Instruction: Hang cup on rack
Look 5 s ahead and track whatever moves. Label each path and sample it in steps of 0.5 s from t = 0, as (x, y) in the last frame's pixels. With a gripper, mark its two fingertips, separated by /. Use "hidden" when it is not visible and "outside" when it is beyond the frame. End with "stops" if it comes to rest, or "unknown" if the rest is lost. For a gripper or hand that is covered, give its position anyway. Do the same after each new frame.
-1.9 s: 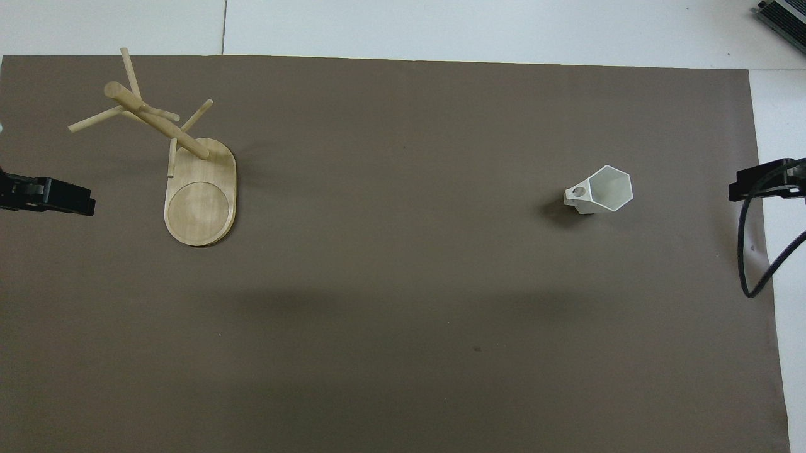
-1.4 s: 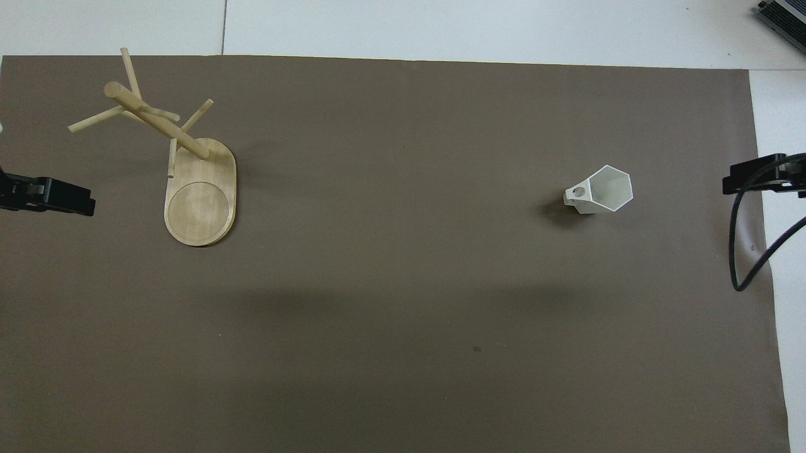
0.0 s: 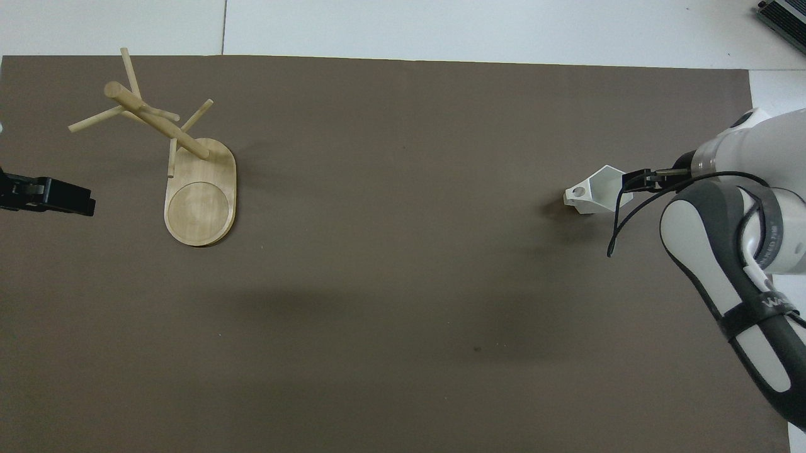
white faceted cup: (601, 191) (601, 191) (601, 191) (601, 191) (601, 189) (592, 186) (557, 183) (492, 177) (402, 175) (336, 184) (335, 194)
robot's left gripper: (89, 207)/(18, 202) (88, 207)/(18, 202) (88, 207)/(18, 202) (89, 211)/(19, 207) (89, 213)/(19, 209) (87, 214)/(16, 209) (81, 215)/(10, 212) (83, 225)/(16, 212) (122, 249)/(80, 213) (154, 272)/(137, 216) (198, 275)/(193, 214)
robot's right gripper: (674, 187)/(625, 186) (658, 189)/(612, 189) (651, 193)/(606, 188) (640, 193)/(609, 189) (624, 191)/(622, 191) (619, 191)/(617, 191) (590, 180)/(588, 180) (529, 184)/(528, 184) (399, 185)/(397, 184) (374, 194)/(372, 194) (369, 201)/(367, 201)

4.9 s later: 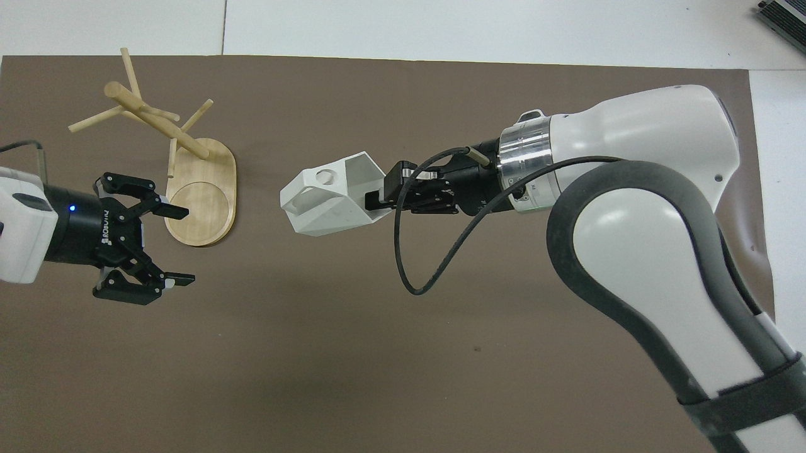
white faceted cup: (338, 195) (322, 190) (313, 194) (310, 194) (310, 193) (311, 193) (310, 192) (306, 187) (284, 181) (258, 176) (240, 169)
robot's left gripper: (190, 276)/(184, 216) (249, 257)/(241, 198) (267, 232)/(260, 174) (287, 233)/(280, 174) (294, 235)/(287, 175) (297, 231)/(290, 187) (296, 231)/(290, 188) (295, 230)/(287, 189) (278, 231)/(266, 194) (248, 216)/(223, 188) (241, 211)/(212, 188)
robot's right gripper: (369, 204)/(368, 203) (356, 200)/(354, 199) (347, 202)/(346, 201) (347, 202)/(345, 201) (345, 204)/(343, 203) (345, 202)/(344, 201) (345, 202)/(343, 202) (363, 208)/(330, 194) (397, 182)/(355, 164) (519, 151)/(470, 149) (654, 169)/(600, 183)

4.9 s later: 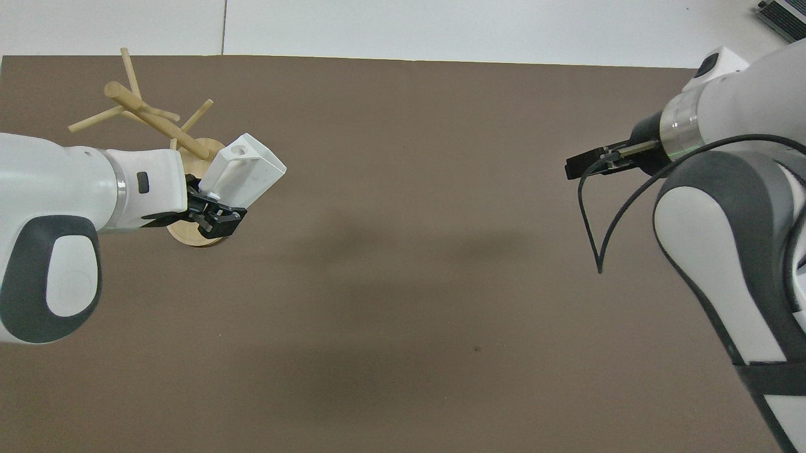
white faceted cup: (244, 172) (230, 162) (209, 144) (202, 138) (197, 134) (191, 132) (182, 130) stops
robot's left gripper: (241, 212)/(212, 188) (235, 200)/(203, 182) (221, 181)/(187, 170) (218, 173)/(184, 166) (218, 167)/(186, 167) (220, 161)/(190, 169) (207, 153)/(181, 167) (209, 151)/(184, 166) (213, 150)/(179, 170) (212, 150)/(176, 170) (194, 173)/(143, 177)
robot's right gripper: (625, 161)/(572, 172) (687, 191)/(629, 205) (744, 198)/(682, 205) (782, 198)/(715, 200) (805, 208)/(736, 208) outside/(743, 210) outside/(740, 201) stops

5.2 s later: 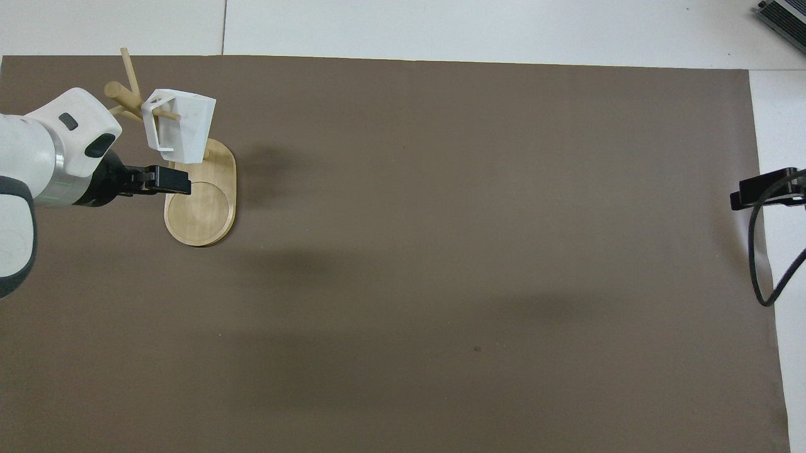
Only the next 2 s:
robot's left gripper: (187, 188)/(133, 190) (162, 212)/(101, 209) (117, 219)/(48, 214) (112, 220)/(42, 215) (109, 221)/(37, 214)

